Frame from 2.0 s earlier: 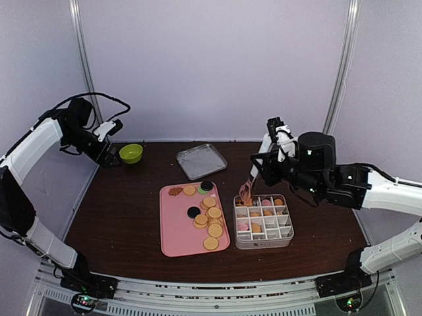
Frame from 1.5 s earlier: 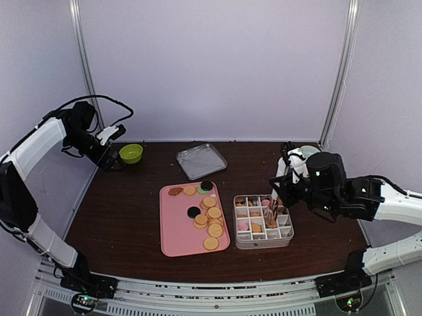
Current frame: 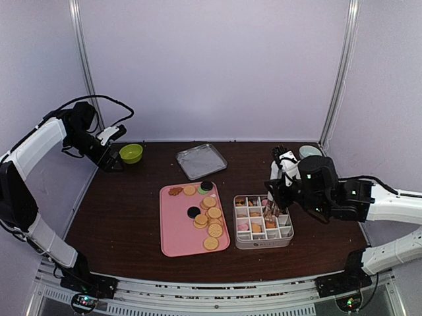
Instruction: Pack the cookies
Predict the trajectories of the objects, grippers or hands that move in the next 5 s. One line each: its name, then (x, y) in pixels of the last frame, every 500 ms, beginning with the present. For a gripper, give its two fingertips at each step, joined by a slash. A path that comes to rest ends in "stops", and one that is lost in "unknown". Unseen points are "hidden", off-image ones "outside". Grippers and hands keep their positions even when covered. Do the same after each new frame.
white tongs with pink tips: (273, 190) (245, 166) (217, 166) (206, 172) (206, 175) (207, 176) (210, 175) (213, 170) (217, 166) (244, 166) (281, 182)
round golden cookie: (209, 201) (209, 201) (209, 201) (209, 201) (209, 201) (210, 201) (212, 199) (214, 196) (216, 193) (239, 195) (275, 213)
robot's right gripper: (266, 183)/(275, 178) (253, 154)/(261, 151) (206, 155)/(214, 152) (198, 161)/(206, 157) (197, 163)/(206, 160) (200, 165)/(210, 162) (203, 167)/(211, 164) (206, 163)/(214, 160) (210, 162)/(217, 160) (238, 140)/(245, 138) (284, 172)/(290, 169)

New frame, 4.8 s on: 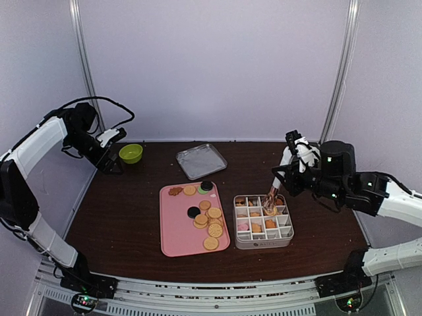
white tongs with pink tips: (278, 180) (287, 186) (289, 188) (288, 188) (287, 188) (286, 189) (286, 190) (282, 186) (238, 177) (207, 170) (200, 172)
round golden cookie: (271, 211) (283, 217) (287, 219) (286, 220) (285, 221) (285, 221) (285, 222) stops
robot's right gripper: (274, 170)/(280, 167) (285, 179)/(291, 175) (282, 181)/(288, 177) (281, 181)/(289, 176) (282, 181)/(288, 177) (280, 184)/(285, 179) (278, 184)/(284, 179) (280, 180)/(287, 174) (237, 165)/(244, 159) (194, 159)/(202, 154) (193, 167)/(202, 162)

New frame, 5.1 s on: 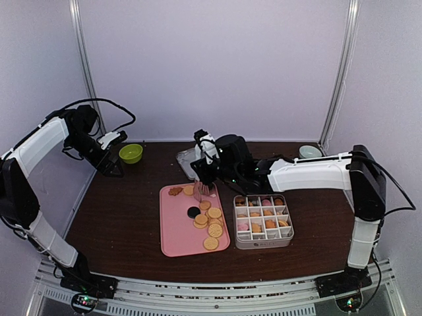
white tongs with pink tips: (200, 173) (203, 177) (205, 180) (216, 179) (241, 175) (247, 186) (248, 201) (248, 204) (249, 203) stops
round golden cookie: (205, 205) (205, 204) (204, 204) (213, 202) (233, 201) (240, 213) (244, 229) stops
robot's right gripper: (192, 165)/(201, 160) (195, 170)/(204, 165) (199, 174)/(208, 170) (204, 170)/(209, 168) (235, 152)/(241, 149) (244, 191)/(249, 187) (241, 197)/(245, 192) stops

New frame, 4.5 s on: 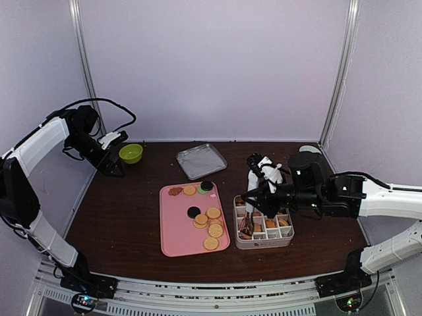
white tongs with pink tips: (250, 203) (250, 201) (251, 199) (258, 205) (260, 207) (259, 203) (259, 201) (256, 202) (252, 202) stops
round golden cookie: (246, 232) (247, 229) (248, 227) (257, 230) (260, 232) (260, 227) (258, 227) (253, 228) (249, 229) stops
robot's right gripper: (243, 196)/(247, 191) (241, 195)/(246, 190) (240, 194)/(245, 189) (252, 198)/(256, 192) (252, 201)/(256, 195) (251, 196)/(254, 190) (252, 196)/(255, 190) (247, 198)/(250, 192) (244, 195)/(248, 190) (243, 197)/(249, 190) (246, 196)/(250, 190)

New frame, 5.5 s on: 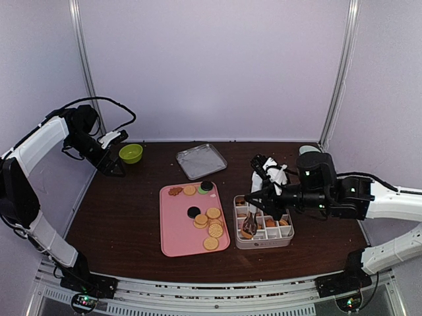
white tongs with pink tips: (253, 203) (249, 208) (249, 201) (237, 187) (214, 181) (202, 184) (199, 190) (196, 196) (196, 202) (196, 205) (196, 206)
round golden cookie: (201, 219) (201, 219) (201, 219) (201, 219) (201, 219) (201, 219) (201, 220) (201, 220) (201, 225) (200, 229) (201, 229)
round golden cookie: (200, 223) (200, 223) (200, 223) (200, 223) (200, 223) (200, 223) (200, 224) (200, 224) (199, 229) (199, 233) (199, 234)
robot's right gripper: (245, 198)/(249, 193) (240, 202)/(244, 197) (239, 198)/(246, 189) (235, 181)/(241, 175) (196, 170)/(204, 163) (189, 176)/(197, 168) (184, 189)/(192, 181) (184, 191)/(192, 184) (186, 198)/(193, 190) stops

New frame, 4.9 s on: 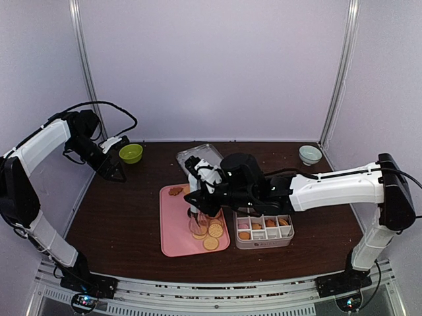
white tongs with pink tips: (196, 205) (196, 207) (196, 207) (230, 197) (257, 195) (261, 202) (262, 203) (261, 202) (261, 202) (264, 198) (264, 196)
round golden cookie: (200, 230) (201, 228) (201, 227) (231, 221) (255, 222) (260, 229) stops
robot's right gripper: (185, 199)/(192, 190) (184, 204)/(191, 196) (188, 200)/(192, 195) (212, 169)/(217, 164) (250, 195)/(254, 190) (254, 199)/(258, 194) (252, 198)/(256, 193) (250, 200)/(257, 191) (251, 197)/(258, 188) (254, 197)/(260, 189) (254, 191)/(261, 184)

